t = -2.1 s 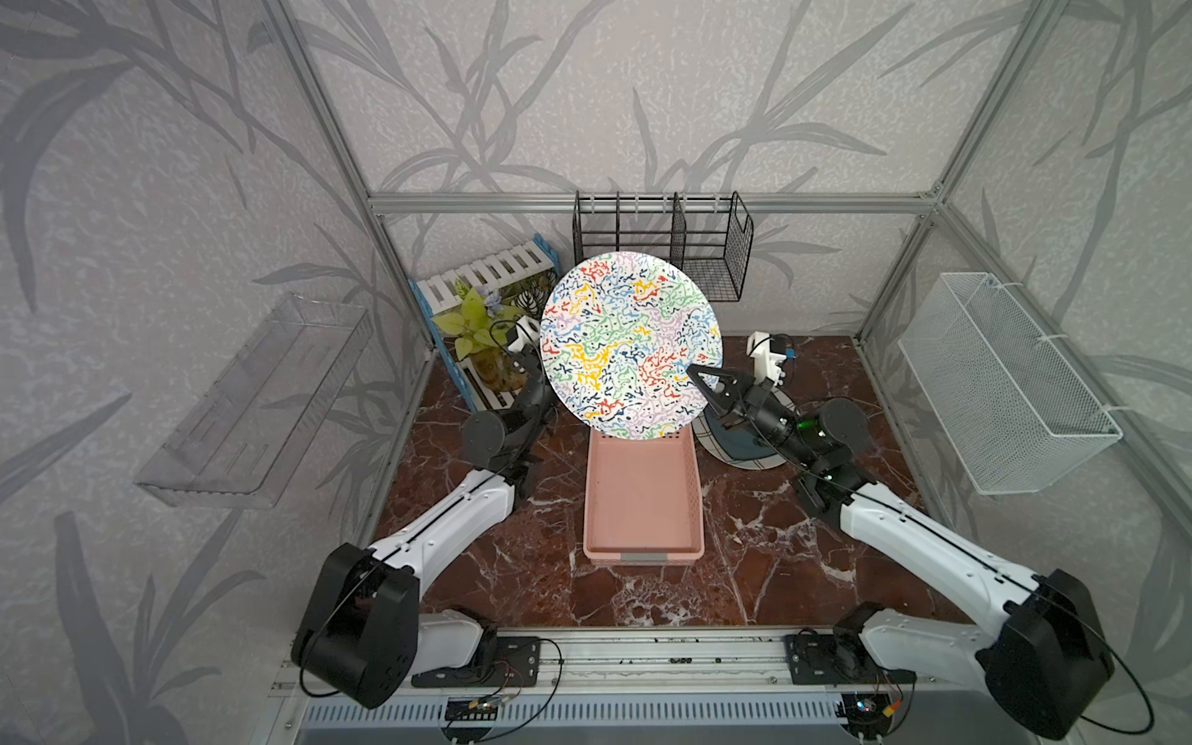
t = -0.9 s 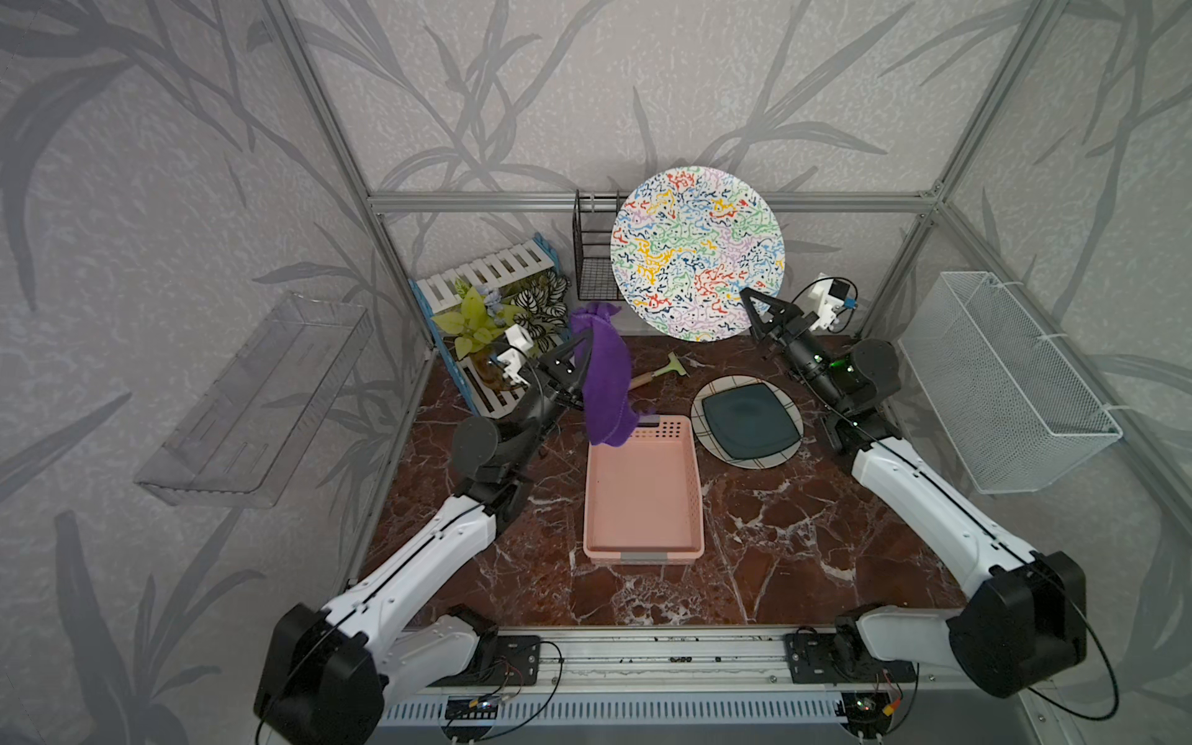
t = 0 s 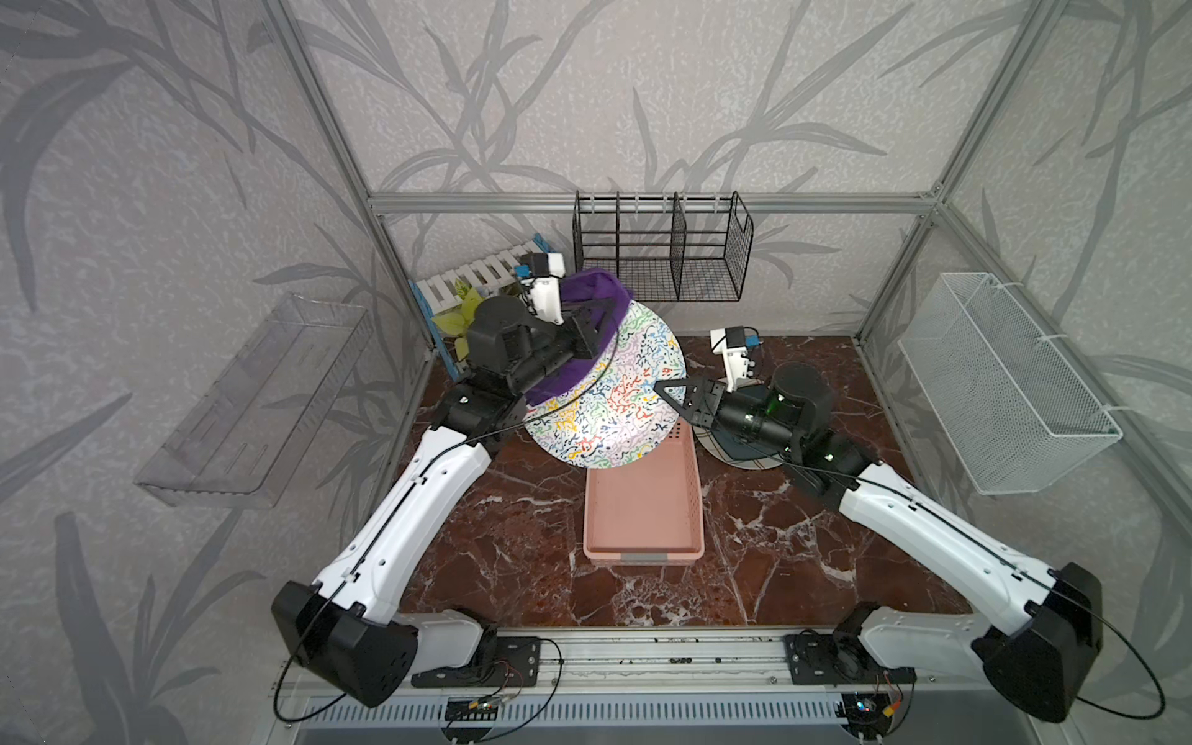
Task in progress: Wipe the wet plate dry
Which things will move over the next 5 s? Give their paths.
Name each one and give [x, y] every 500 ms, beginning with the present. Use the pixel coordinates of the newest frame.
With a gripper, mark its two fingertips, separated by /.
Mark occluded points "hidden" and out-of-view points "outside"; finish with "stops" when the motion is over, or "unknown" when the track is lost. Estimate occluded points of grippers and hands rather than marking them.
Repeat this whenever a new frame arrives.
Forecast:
colorful squiggle-patterned plate: [603, 384] [646, 343] [654, 336] [629, 358] [687, 332] [704, 287] [651, 288] [679, 279] [722, 261] [672, 322] [641, 361]
purple cloth: [579, 332] [590, 354] [634, 371] [570, 337] [626, 358] [605, 313] hidden [614, 304] [632, 352] [630, 345] [633, 359]
left gripper: [600, 305]/[605, 315] [600, 341]/[603, 348] [653, 363]/[655, 371] [592, 305]/[598, 313] [643, 333]/[646, 341] [585, 263]/[590, 268] [595, 293]/[603, 298] [606, 265]/[613, 271] [636, 307]/[642, 314] [655, 301]/[660, 309] [665, 316]/[669, 325]
right gripper: [654, 386]/[661, 391] [691, 358]/[697, 363] [704, 351]/[709, 359] [678, 369]/[683, 376] [728, 352]/[734, 359] [754, 324]/[760, 333] [708, 322]/[714, 330] [733, 317]/[738, 326] [766, 300]/[770, 309] [718, 344]/[722, 353] [686, 372]/[692, 380]

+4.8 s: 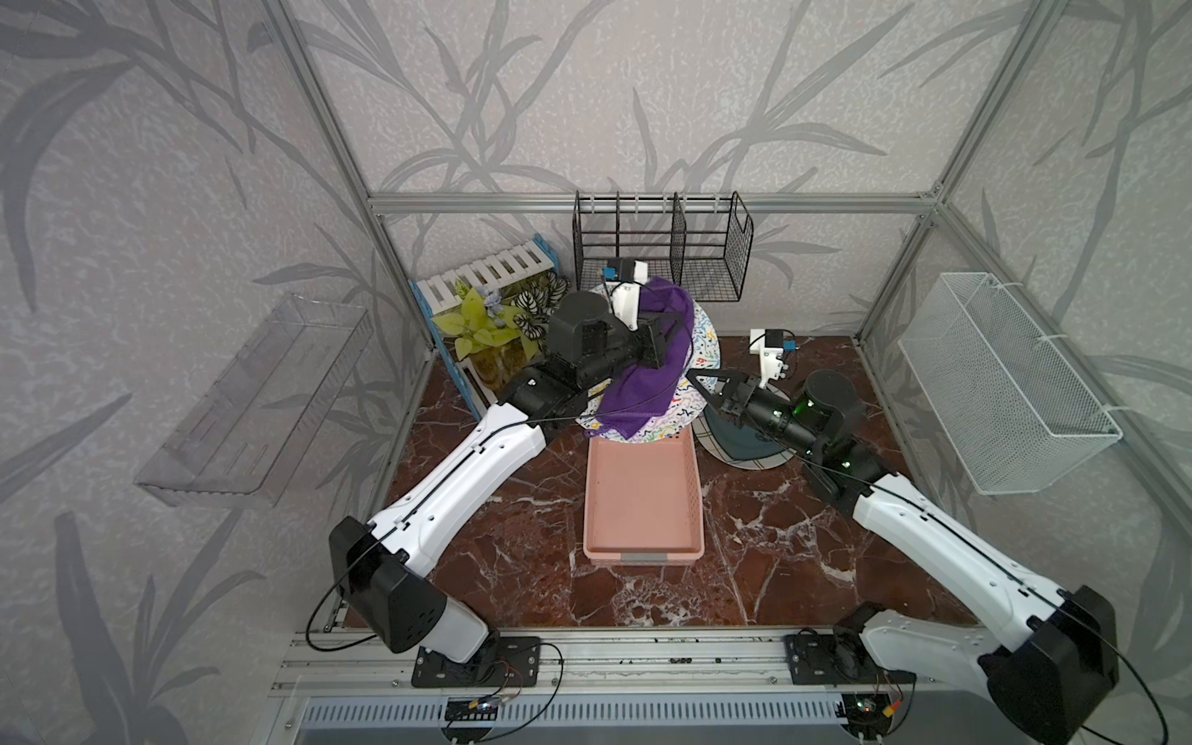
colorful squiggle-patterned plate: [641, 361] [641, 361] [633, 369] [636, 378] [674, 345] [673, 310] [662, 294] [722, 303] [779, 365] [781, 393] [771, 408]
purple cloth: [646, 358] [607, 363] [589, 359] [611, 366] [599, 359] [603, 355] [643, 363] [606, 359] [569, 394] [552, 460] [543, 485]
left gripper: [680, 315]/[683, 324] [635, 318]/[639, 328] [603, 313]/[607, 322] [631, 329]/[636, 339] [611, 331]/[616, 338] [592, 329]/[599, 335] [624, 333]/[631, 338] [607, 321]/[613, 327] [567, 351]/[574, 358] [557, 417]/[579, 415] [545, 418]/[571, 418]
right gripper: [685, 372]/[691, 380] [687, 372]/[693, 380] [680, 380]/[685, 387] [681, 388]/[687, 394] [717, 366]/[723, 372] [720, 340]/[726, 347] [711, 326]/[716, 335] [765, 334]/[769, 344] [812, 393]/[816, 402] [811, 416]/[814, 425] [799, 426]/[803, 435]

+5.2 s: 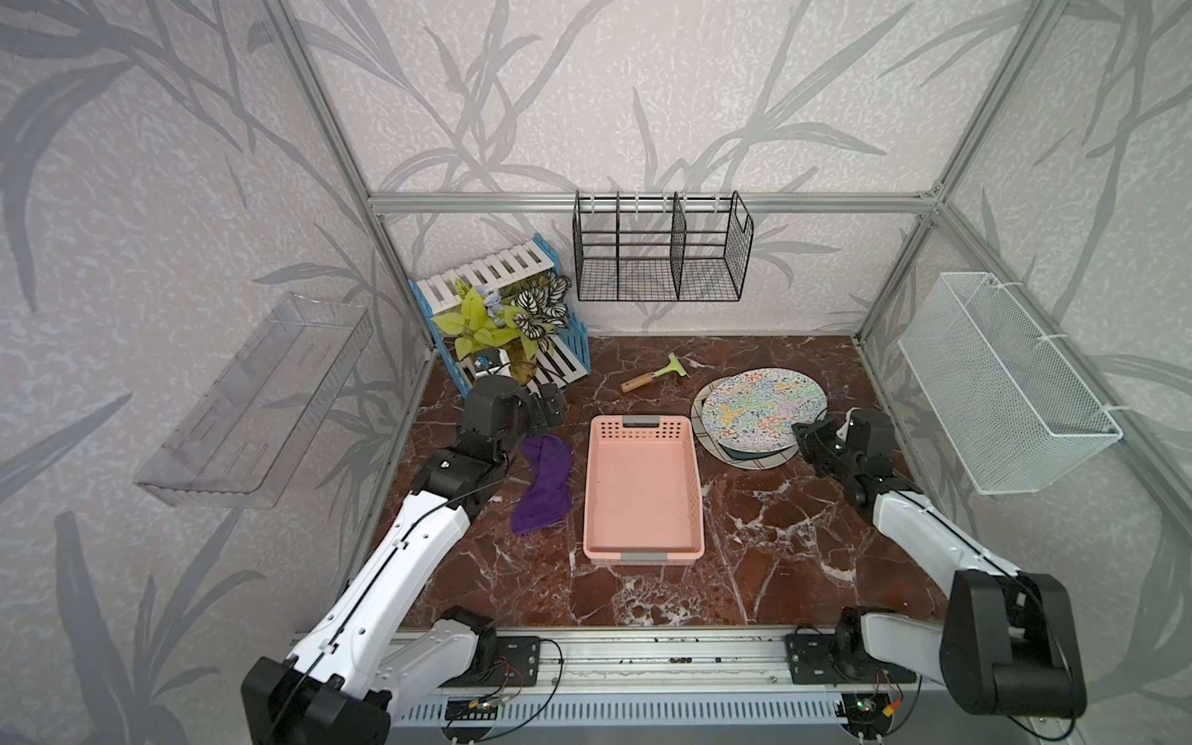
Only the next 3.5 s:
left gripper: [540, 400]/[564, 404] [536, 406]/[561, 410] [523, 420]/[551, 425] [505, 436]/[539, 441] [476, 446]/[530, 443] [454, 452]/[524, 443] stops
right gripper: [792, 427]/[795, 436] [782, 427]/[786, 436] [792, 429]/[794, 443] [812, 421]/[808, 442] [808, 426]/[802, 448] [802, 431]/[795, 454] [794, 436]/[787, 458] [792, 438]/[784, 460]

